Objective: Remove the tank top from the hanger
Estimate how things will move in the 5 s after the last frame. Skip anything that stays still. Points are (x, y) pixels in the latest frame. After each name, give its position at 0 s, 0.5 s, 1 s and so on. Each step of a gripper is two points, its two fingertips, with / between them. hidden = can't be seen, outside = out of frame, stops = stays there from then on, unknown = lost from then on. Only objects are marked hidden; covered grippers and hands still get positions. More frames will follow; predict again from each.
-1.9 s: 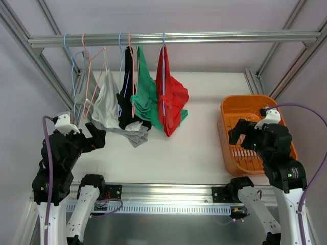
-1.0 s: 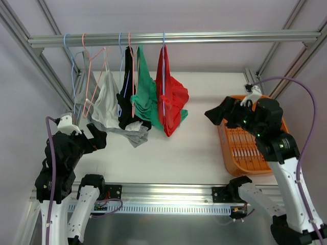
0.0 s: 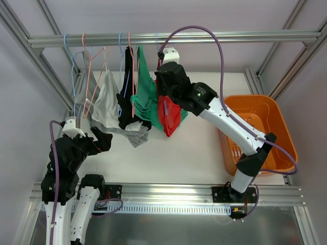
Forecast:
red tank top: (171, 96) (169, 94) (171, 91) (181, 100) (199, 121) (205, 127) (213, 124) (223, 122) (202, 147) (197, 154) (196, 156)
blue wire hanger: (165, 76) (164, 74) (169, 71) (195, 93) (218, 114) (230, 121) (239, 126) (266, 136) (201, 100) (238, 64) (245, 76)
green tank top: (151, 98) (151, 99) (152, 99) (152, 99) (157, 103) stops
robot's left gripper: (93, 137)/(111, 134) (93, 137)/(111, 134) (100, 136)/(117, 136) (112, 128)/(125, 139) (163, 89)/(174, 104) (190, 86)/(199, 98) (196, 87)/(197, 87) (181, 46)/(181, 47) (195, 146)/(195, 147) (201, 192)/(201, 192) (192, 173)/(195, 177)
robot's right gripper: (160, 82)/(161, 82) (162, 80)/(162, 80) (168, 73)/(168, 73) (196, 103)/(196, 103) (225, 131)/(225, 131) (237, 138)/(237, 138) (245, 139)/(245, 139) (282, 166)/(282, 166) (216, 127)/(216, 127) (213, 97)/(213, 97) (252, 96)/(252, 96)

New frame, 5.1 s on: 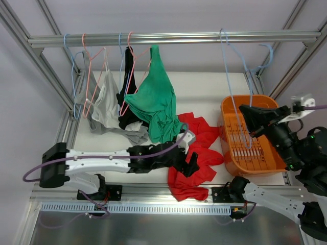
red tank top: (196, 156) (196, 156) (196, 156) (196, 156) (196, 156) (196, 156) (196, 156) (196, 156) (199, 154) (204, 150) (233, 114)
blue wire hanger: (243, 84) (227, 78) (225, 100) (192, 87) (186, 75) stops
robot's left gripper: (187, 156)/(199, 168) (169, 146)/(184, 159) (166, 148)/(181, 161) (166, 149)/(181, 162) (166, 149)/(181, 162) (170, 151)/(185, 164) (173, 152)/(188, 165) (181, 155)/(195, 167) (191, 164)/(192, 165) (201, 139)/(203, 140) (238, 88)/(240, 90)
robot's right gripper: (241, 105)/(241, 105) (220, 104)/(220, 104) (229, 127)/(229, 127) (193, 96)/(193, 96) (185, 82)/(185, 82) (184, 84)/(184, 84) (182, 90)/(199, 89) (233, 116)/(255, 114) (234, 128)/(255, 122) (242, 130)/(263, 125) (282, 134)/(305, 136)

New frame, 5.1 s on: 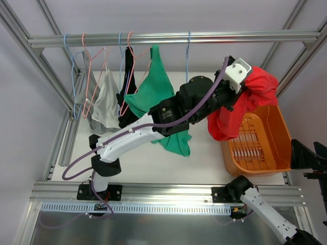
red tank top: (243, 102) (262, 111) (252, 131) (250, 133) stops
green tank top: (159, 106) (159, 106) (159, 106) (159, 106) (159, 106) (160, 107) (163, 108) (163, 115) (158, 134) (156, 141) (157, 141)
pink wire hanger: (135, 75) (135, 75) (135, 75) (135, 75) (135, 75) (138, 73) (143, 73) (143, 92) (137, 139) (137, 155) (139, 155)
robot's left gripper: (245, 84)/(246, 85) (265, 97)/(267, 99) (245, 88)/(262, 105) (140, 67)/(165, 74) (125, 79)/(144, 83) (137, 78)/(139, 79) (141, 73)/(142, 73) (141, 98)/(142, 98) (129, 149)/(129, 149) (134, 164)/(134, 164) (137, 161)/(137, 161)
robot's right gripper: (296, 139)/(318, 142) (294, 142)/(315, 145) (291, 144)/(311, 146) (226, 131)/(245, 122) (207, 139)/(221, 126) (206, 140)/(220, 127) (202, 140)/(215, 127) (198, 138)/(210, 124) (185, 142)/(195, 133) (174, 143)/(180, 139) (180, 136)/(180, 136)

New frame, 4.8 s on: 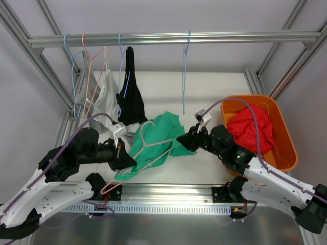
green tank top: (157, 141) (157, 141) (158, 141) (162, 142) (171, 143) (173, 154) stops
pink wire hanger: (138, 156) (139, 154) (141, 153) (150, 148) (182, 124) (213, 80) (136, 84) (154, 117) (167, 84) (172, 74) (175, 74)
robot's left gripper: (137, 162)/(137, 163) (137, 160)/(137, 161) (138, 160)/(138, 160) (141, 157)/(141, 158) (173, 143)/(173, 144) (204, 98)/(204, 98) (135, 112)/(136, 112) (152, 124)/(153, 124) (171, 76)/(171, 76) (174, 77)/(174, 77) (140, 89)/(162, 90)
robot's right gripper: (177, 138)/(178, 137) (178, 138)/(186, 133) (179, 138)/(179, 138) (210, 124)/(210, 124) (212, 140)/(212, 140) (207, 154)/(207, 154) (188, 158)/(198, 149) (190, 152)/(202, 144) (191, 151)/(203, 143) (188, 150)/(200, 142) (176, 151)/(189, 144)

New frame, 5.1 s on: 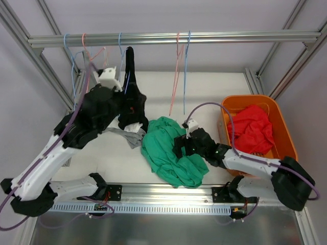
green tank top: (172, 152) (169, 150) (186, 142) (235, 116) (252, 117) (247, 129) stops
black tank top: (131, 97) (131, 97) (131, 97) (131, 97) (131, 97) (131, 97) (131, 97) (131, 97) (131, 97) (132, 102) (132, 128)
blue wire hanger: (123, 75) (123, 75) (123, 75) (123, 75) (123, 75) (123, 75) (123, 75) (122, 74) (120, 74) (118, 83) (121, 124)
robot's left gripper: (124, 96)/(145, 97) (106, 123)/(126, 124) (100, 131)/(120, 133) (98, 132)/(119, 134) (97, 132)/(117, 133) (94, 121)/(115, 122) (101, 79)/(126, 79) (115, 71)/(123, 71) (122, 67)/(122, 67) (121, 80)/(122, 80) (124, 123)/(125, 124)
robot's right gripper: (173, 150)/(187, 143) (173, 143)/(174, 143) (196, 129)/(196, 129) (258, 85)/(258, 85) (278, 88)/(278, 88) (247, 121)/(251, 123) (254, 105)/(276, 113) (219, 121)/(231, 119) (218, 122)/(229, 119) (213, 123)/(223, 117) (191, 137)/(196, 129)

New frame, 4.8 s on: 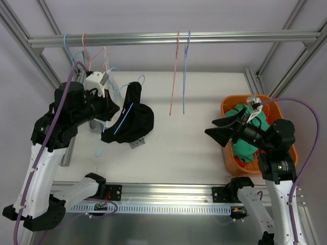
pink wire hanger: (175, 74) (174, 74) (175, 74) (174, 74) (175, 74) (175, 74) (175, 74) (176, 74) (174, 74) (176, 74) (186, 74)
black tank top: (130, 120) (135, 140) (139, 146) (154, 145) (179, 144) (186, 149) (184, 155) stops
blue wire hanger: (118, 108) (126, 149) (129, 160) (136, 154) (178, 113) (176, 67) (125, 66) (137, 109) (155, 81) (165, 73) (167, 73)
robot's left gripper: (119, 107)/(119, 107) (129, 159)/(129, 159) (129, 165)/(129, 166) (130, 161)/(130, 161) (163, 135)/(162, 135) (174, 80)/(175, 80) (128, 91)/(128, 91) (138, 114)/(138, 114) (161, 71)/(162, 71) (168, 68)/(169, 68) (154, 73)/(174, 76)
robot's right gripper: (205, 129)/(212, 121) (163, 153)/(169, 143) (162, 139)/(162, 139) (211, 120)/(211, 120) (248, 115)/(248, 115) (218, 124)/(218, 124) (193, 142)/(193, 142) (185, 154)/(200, 145) (186, 153)/(201, 145) (188, 153)/(203, 146) (183, 157)/(198, 149)

